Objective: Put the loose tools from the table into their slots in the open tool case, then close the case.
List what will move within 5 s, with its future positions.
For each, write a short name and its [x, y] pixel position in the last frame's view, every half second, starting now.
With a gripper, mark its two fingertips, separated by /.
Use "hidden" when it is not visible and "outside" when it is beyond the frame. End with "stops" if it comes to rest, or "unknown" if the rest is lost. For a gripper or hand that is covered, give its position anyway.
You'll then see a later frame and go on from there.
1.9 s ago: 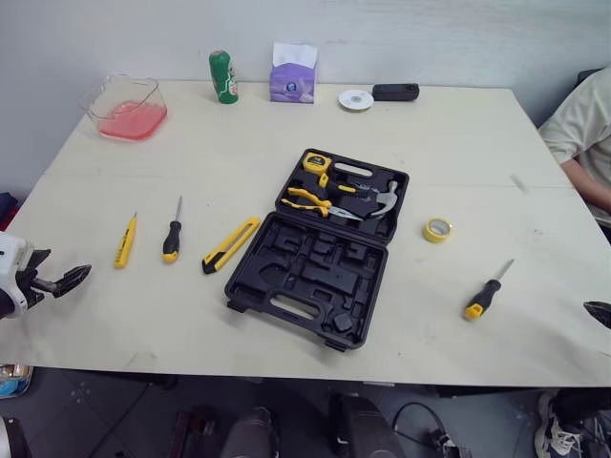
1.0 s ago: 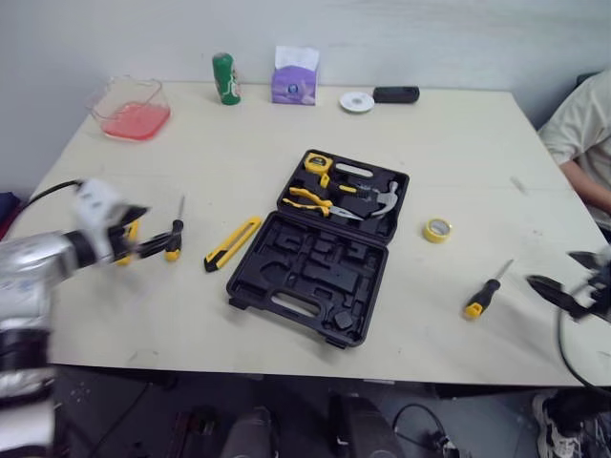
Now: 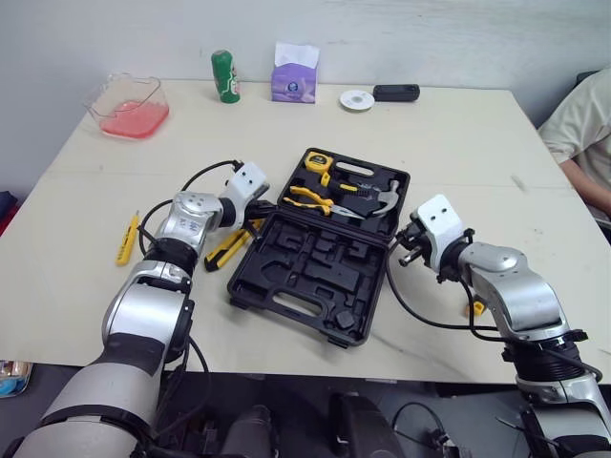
black tool case: [319, 248] [325, 248] [333, 262] [342, 276] [344, 279] [344, 279] [344, 279] [344, 279] [354, 280] stops
black and yellow screwdriver: hidden hidden hidden [174, 234] [179, 233] [177, 234] [176, 235] [176, 229] [199, 206] [297, 252] [337, 271]
black and yellow screwdriver: [487, 293] [487, 293] [487, 293] [487, 293] [492, 297] [488, 294] [487, 293] [492, 297] [502, 302] stops
yellow voltage tester pen: [127, 242] [131, 239] [129, 241] [127, 242] [132, 241] [129, 243] [128, 243] hidden [140, 232] stops
yellow utility knife: [231, 245] [236, 243] [234, 244] [231, 245] [236, 245] [233, 246] [232, 246] [236, 245] [243, 241] stops
left gripper: [277, 205]/[278, 209] [281, 207]/[282, 211] [268, 234]/[268, 237] [255, 260]/[255, 264] [104, 283]/[126, 291] [61, 282]/[101, 290] [133, 245]/[172, 248] [168, 237]/[185, 241] [193, 213]/[201, 222] [283, 249]/[287, 261] [321, 265]/[322, 277]
right gripper: [395, 237]/[398, 233] [393, 246]/[396, 242] [406, 256]/[408, 251] [419, 265]/[421, 261] [540, 292]/[570, 281] [568, 285]/[609, 267] [429, 258]/[457, 218] [339, 252]/[354, 202] [342, 262]/[352, 212] [393, 301]/[412, 255] [415, 319]/[439, 276]

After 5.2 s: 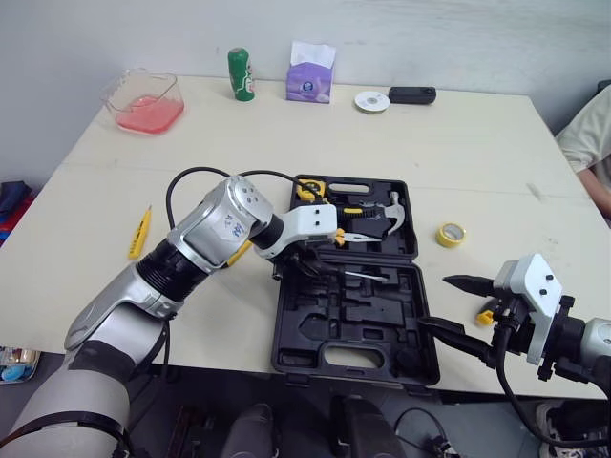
black tool case: [354, 280] [356, 278] [356, 278] [355, 279] [355, 279] [356, 279] [353, 284] [347, 281] stops
black and yellow screwdriver: [337, 272] [339, 268] [337, 267] [336, 266] [336, 266] [336, 267] [333, 274] [326, 273] stops
left gripper: [322, 266]/[324, 278] [323, 263]/[325, 275] [323, 260]/[324, 273] [336, 249]/[338, 259] [343, 252]/[345, 258] [341, 266]/[342, 271] [315, 261]/[318, 272] [187, 265]/[206, 277] [93, 279]/[128, 288] [236, 240]/[254, 274] [340, 246]/[339, 303]
right gripper: [416, 321]/[442, 279] [418, 321]/[444, 279] [417, 317]/[444, 277] [412, 311]/[439, 271] [407, 312]/[433, 271] [404, 316]/[429, 275] [434, 318]/[465, 283] [514, 312]/[552, 287] [561, 306]/[602, 289] [505, 288]/[553, 283] [468, 292]/[506, 287]

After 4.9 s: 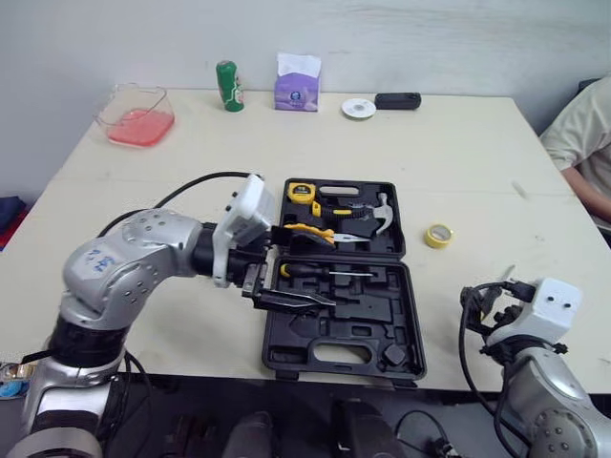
black and yellow screwdriver: [489, 299] [498, 301] [472, 274] [430, 262] [393, 274] [370, 281] [369, 283] [368, 284] stops
yellow voltage tester pen: hidden [132, 245] [130, 243] [131, 239] [135, 234] [138, 232] stops
yellow utility knife: hidden [234, 249] hidden hidden hidden [243, 240] [243, 240] [243, 240] [243, 240] [243, 240] hidden
left gripper: [335, 247]/[336, 304] [359, 242]/[352, 296] [340, 245]/[335, 296] [311, 251]/[310, 300] [294, 254]/[293, 301] [287, 255]/[286, 302] [294, 253]/[293, 302] [302, 252]/[301, 302] [305, 251]/[305, 302] [311, 250]/[311, 300] [311, 248]/[312, 297]
right gripper: [465, 289]/[506, 284] [483, 301]/[505, 299] [462, 285]/[477, 275] [425, 275]/[437, 260] [395, 285]/[401, 268] [372, 291]/[377, 268] [360, 292]/[368, 260] [355, 284]/[363, 255] [359, 281]/[361, 277] [361, 279]/[363, 274] [356, 275]/[358, 270]

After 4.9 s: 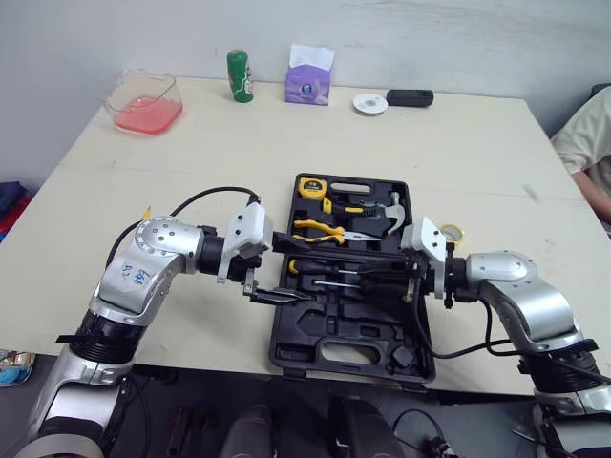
yellow voltage tester pen: [140, 231] [139, 235] [139, 240] [138, 240] [134, 243] [136, 242] [140, 239] [143, 238] [146, 234] [258, 258] [307, 288]
left gripper: [311, 248]/[312, 298] [309, 247]/[313, 296] [308, 245]/[314, 293] [161, 267]/[187, 288] [46, 283]/[84, 292] [59, 269]/[99, 275] [99, 248]/[139, 252] [129, 242]/[148, 245] [139, 242]/[149, 245] [243, 254]/[245, 269] [289, 281]/[291, 293]
right gripper: [356, 274]/[358, 269] [356, 279]/[358, 275] [356, 285]/[358, 280] [486, 279]/[516, 259] [564, 281]/[600, 258] [480, 277]/[503, 241] [361, 271]/[369, 217] [312, 267]/[313, 208] [314, 267]/[318, 211] [353, 296]/[359, 239] [372, 324]/[384, 273]

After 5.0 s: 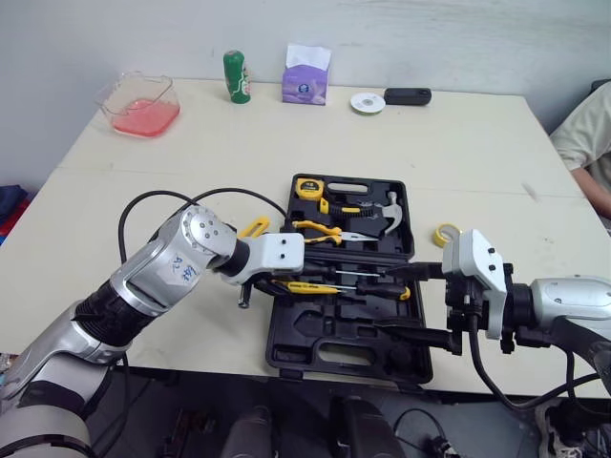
yellow voltage tester pen: [307, 288] [321, 294] [324, 298] stops
left gripper: [289, 281]/[291, 293] [302, 287]/[303, 298] [307, 289]/[307, 305] [319, 290]/[319, 299] [326, 294]/[325, 299] [328, 296]/[327, 300] [324, 291]/[322, 297] [258, 294]/[269, 303] [153, 302]/[186, 318] [169, 274]/[202, 293] [216, 238]/[242, 259]
right gripper: [372, 324]/[384, 273] [375, 326]/[388, 275] [373, 328]/[387, 278] [374, 330]/[388, 280] [375, 332]/[389, 282] [377, 334]/[391, 285] [378, 333]/[393, 283] [389, 309]/[402, 261] [406, 273]/[415, 227] [400, 271]/[411, 226] [388, 279]/[402, 233]

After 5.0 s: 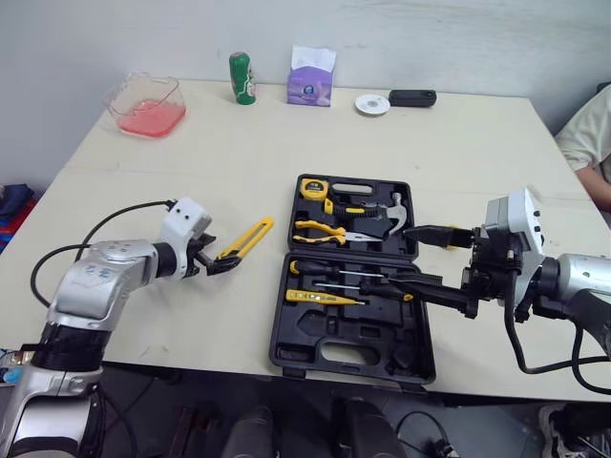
yellow utility knife: [244, 243] [243, 239] [304, 280] [343, 317] [354, 327] [355, 327] [355, 327] [352, 329] stops
left gripper: [216, 238]/[242, 259] [231, 246]/[240, 259] [280, 268]/[283, 297] [314, 304]/[316, 327] [322, 310]/[325, 341] [362, 302]/[357, 325] [350, 325]/[348, 330] [329, 320]/[328, 331] [241, 271]/[244, 309] [182, 236]/[201, 265] [323, 197]/[323, 251]
right gripper: [388, 279]/[402, 233] [380, 285]/[396, 239] [397, 309]/[412, 262] [413, 335]/[430, 288] [419, 341]/[437, 295] [420, 342]/[438, 296] [416, 346]/[434, 301] [432, 345]/[453, 301] [512, 327]/[544, 296] [556, 303]/[596, 279] [458, 251]/[476, 216]

